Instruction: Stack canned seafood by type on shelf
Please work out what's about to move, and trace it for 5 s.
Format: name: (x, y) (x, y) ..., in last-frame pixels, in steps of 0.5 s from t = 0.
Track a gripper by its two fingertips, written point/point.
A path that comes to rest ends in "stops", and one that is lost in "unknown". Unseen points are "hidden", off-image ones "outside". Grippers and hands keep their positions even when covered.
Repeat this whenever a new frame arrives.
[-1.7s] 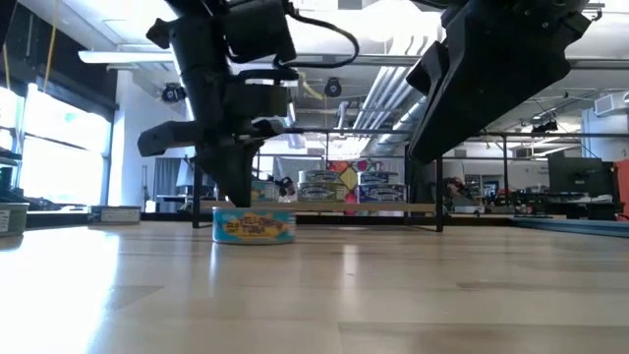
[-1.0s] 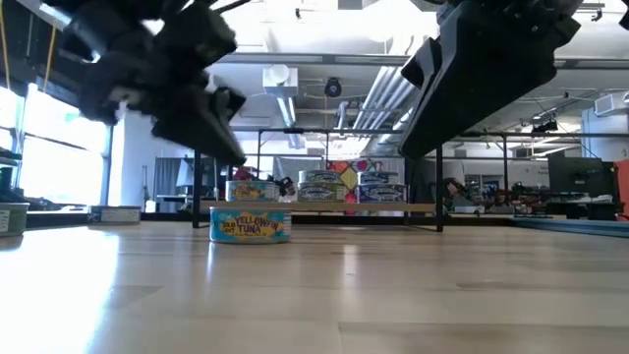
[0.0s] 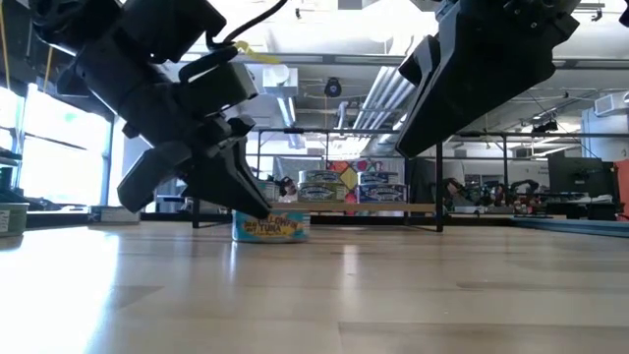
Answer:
teal yellowfin tuna can: (271, 225) (261, 188) (255, 150) (265, 123) (262, 159) (258, 174) stops
robot's left gripper: (258, 225)/(258, 226) (247, 182)/(247, 182) (249, 127)/(249, 127) (268, 106)/(268, 106) (266, 152)/(266, 152) (262, 164)/(262, 164) (259, 165)/(259, 165) (259, 164)/(259, 165) (264, 158)/(264, 162) (301, 99)/(302, 103) (239, 118)/(238, 119)

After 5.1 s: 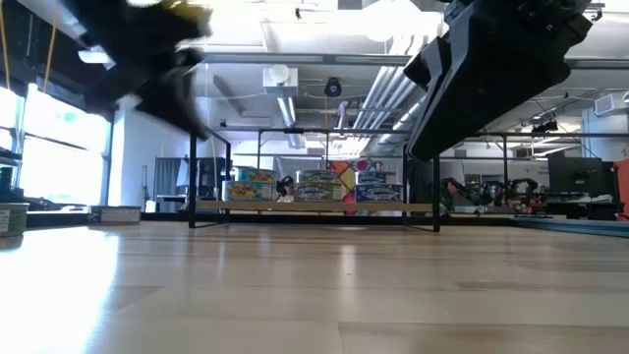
green seafood can: (4, 219) (4, 219) (4, 219) (4, 219) (4, 219) (3, 219) (165, 225) (223, 226) (251, 227) (287, 222) (313, 187)
robot's left gripper: (210, 136)/(210, 136) (6, 175)/(6, 175) outside outside outside outside (199, 153)/(199, 153) (214, 159)/(201, 162) (221, 230)/(198, 244) (265, 213)/(265, 213) (292, 169)/(292, 169)
robot's right gripper: (418, 155)/(417, 155) (412, 149)/(411, 149) (410, 148)/(410, 148) (412, 149)/(411, 149) (412, 149)/(411, 149) (413, 149)/(413, 149) (410, 146)/(409, 146) (413, 147)/(412, 148) (425, 148)/(424, 149) (519, 62)/(519, 62) (541, 63)/(540, 63)

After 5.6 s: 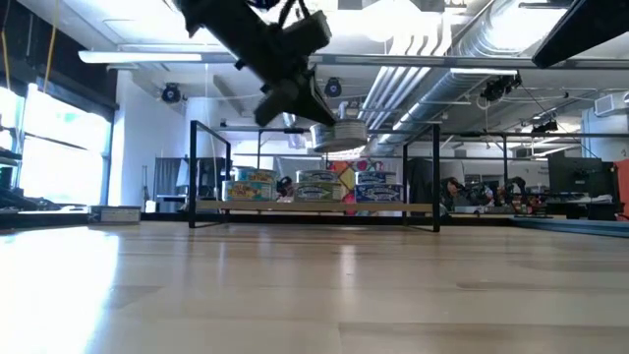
green seafood can: (339, 136) (328, 155) (318, 171) stops
robot's left gripper: (332, 121)/(332, 121) (321, 152)/(321, 152) (320, 159)/(320, 159) (320, 154)/(320, 159) (318, 124)/(318, 127) (283, 134)/(282, 136) (250, 121)/(250, 117) (219, 111)/(217, 106) (218, 112)/(216, 107) (207, 115)/(209, 111) (150, 150)/(150, 150)
robot's right gripper: (540, 63)/(539, 63) (532, 58)/(532, 58) (532, 58)/(532, 58) (532, 58)/(532, 58) (534, 63)/(533, 63) (534, 63)/(534, 64) (544, 195)/(543, 195) (354, 130)/(354, 131) (283, 35)/(286, 42) outside outside

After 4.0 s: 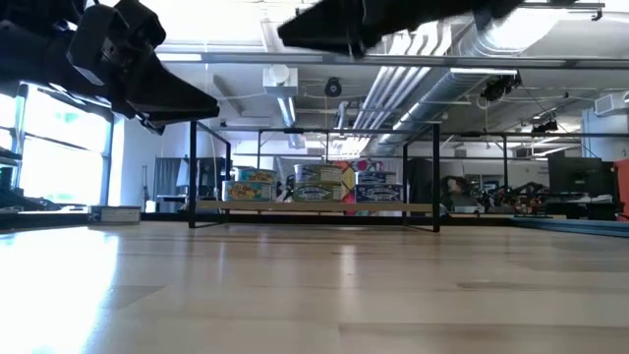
dark blue albacore tuna can: (115, 215) (115, 215) (115, 215) (115, 215) (116, 215) (116, 216) (112, 217) (130, 221) (213, 225) (248, 226) (271, 226)
robot's left gripper: (218, 112)/(216, 107) (207, 115)/(209, 111) (150, 150)/(150, 150) (123, 191)/(129, 194) (111, 205)/(124, 215) (99, 214)/(111, 222) (90, 215)/(102, 224) (108, 216)/(120, 215) (241, 155)/(228, 148) (211, 195)/(186, 210) (225, 235)/(216, 244)
robot's right gripper: (283, 35)/(286, 42) outside outside (319, 6)/(313, 15) (321, 1)/(314, 12) (321, 1)/(314, 12) outside/(316, 11) outside/(317, 8) (336, 4)/(328, 17) (398, 52)/(376, 70) outside

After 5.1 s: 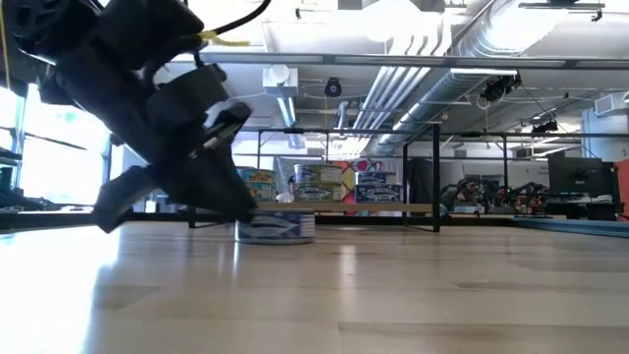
dark blue albacore tuna can: (275, 226) (312, 204) (349, 182) (385, 160) (411, 223) (412, 222) (413, 221) (417, 222) (421, 218) (463, 212) (529, 230)
robot's left gripper: (237, 237)/(234, 241) (296, 195)/(296, 195) (351, 133)/(351, 133) (386, 132)/(386, 132) (385, 156)/(385, 156) (411, 209)/(402, 219) (414, 226)/(409, 236) (411, 195)/(408, 209) (409, 230)/(408, 232) (413, 199)/(413, 199) (408, 196)/(408, 196)
robot's right gripper: outside outside outside outside outside outside outside outside outside outside (531, 38)/(517, 52)

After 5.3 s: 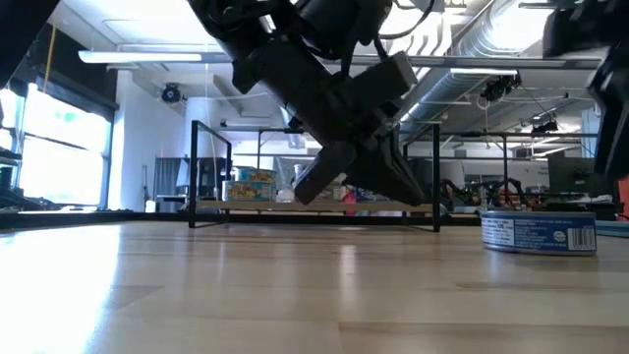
dark blue albacore tuna can: (539, 232) (418, 229) (364, 227) (335, 225) (326, 224) (323, 224) (321, 225) (319, 226) (323, 226) (328, 225) (348, 220)
robot's left gripper: (417, 202)/(417, 202) (367, 203)/(367, 203) (299, 220)/(299, 220) (310, 220)/(310, 220) (303, 189)/(303, 189) (277, 233)/(277, 233) (268, 227)/(268, 227) (277, 224)/(277, 224) (281, 223)/(281, 223) (273, 205)/(273, 205) (306, 176)/(302, 181)
robot's right gripper: (608, 172)/(597, 169) (494, 238)/(490, 234) (403, 210)/(411, 209) (379, 242)/(386, 241) (406, 227)/(408, 224) (366, 220)/(374, 219) (377, 226)/(377, 228) (338, 170)/(335, 163) (329, 240)/(321, 219) (338, 236)/(338, 236) (354, 201)/(354, 201)

